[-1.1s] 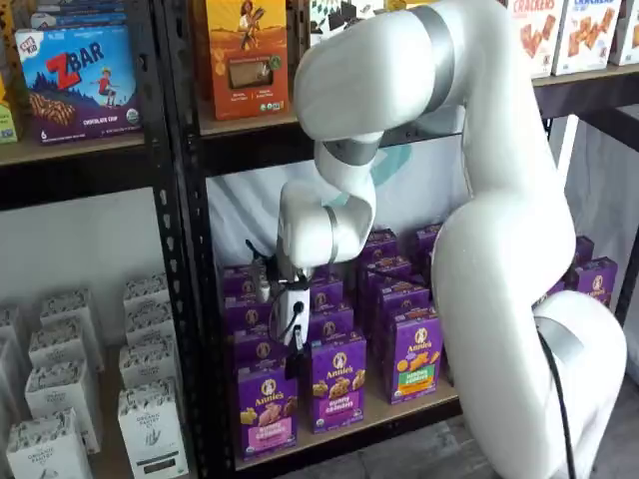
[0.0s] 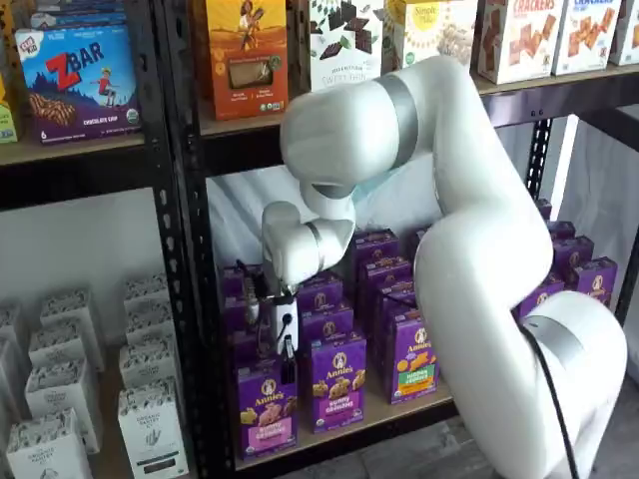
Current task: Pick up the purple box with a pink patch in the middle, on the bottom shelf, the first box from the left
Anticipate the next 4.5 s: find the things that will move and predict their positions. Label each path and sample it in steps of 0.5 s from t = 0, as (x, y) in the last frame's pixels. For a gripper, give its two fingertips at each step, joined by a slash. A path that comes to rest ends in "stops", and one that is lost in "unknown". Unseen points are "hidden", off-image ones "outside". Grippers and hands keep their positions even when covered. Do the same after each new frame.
robot gripper: (290, 382)/(285, 375) (287, 392)/(282, 382) (286, 394)/(281, 383) (285, 396)/(281, 384) (285, 398)/(281, 386) (285, 395)/(282, 387) (286, 394)/(283, 387) (286, 392)/(283, 386) (289, 393)/(286, 387) (292, 392)/(289, 386)

